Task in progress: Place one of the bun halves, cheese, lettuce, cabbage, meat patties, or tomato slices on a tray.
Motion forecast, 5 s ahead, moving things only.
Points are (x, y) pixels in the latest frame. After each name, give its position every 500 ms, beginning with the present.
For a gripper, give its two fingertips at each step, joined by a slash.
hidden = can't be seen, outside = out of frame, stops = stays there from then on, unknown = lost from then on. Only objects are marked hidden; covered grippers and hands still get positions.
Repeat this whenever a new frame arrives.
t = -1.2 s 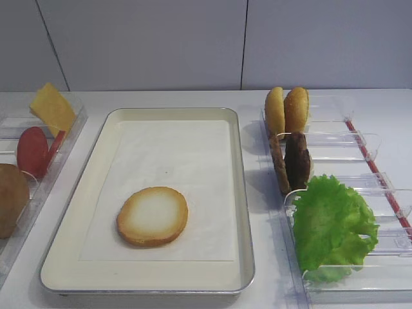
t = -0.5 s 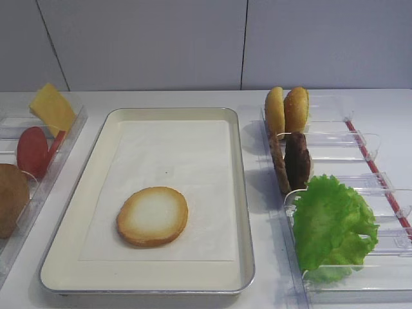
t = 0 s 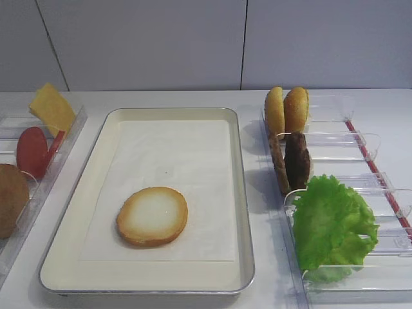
green lettuce leaf: (322, 222) (322, 222) (322, 222) (320, 223) (316, 223) (311, 222) (236, 188) (152, 189) (121, 194) (132, 203) (143, 211)
robot's right gripper: outside (397, 236)/outside (332, 201)/(370, 221) (294, 206)/(332, 220) (291, 210)/(306, 215) (310, 203)/(313, 204) (229, 165)/(233, 166) (128, 158)/(132, 159) (112, 184)/(115, 185) (148, 190)/(152, 190) (165, 191)/(168, 191)

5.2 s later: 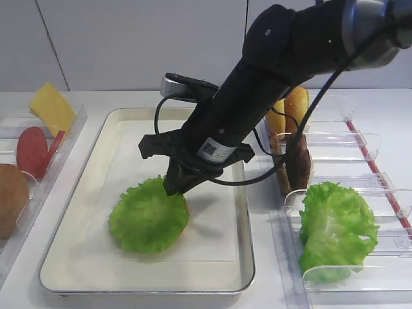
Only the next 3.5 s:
robot's right gripper: (162, 192)/(172, 191) (170, 178)/(202, 170) (180, 138)/(209, 132) (241, 55)/(274, 46) (383, 110)/outside outside stops

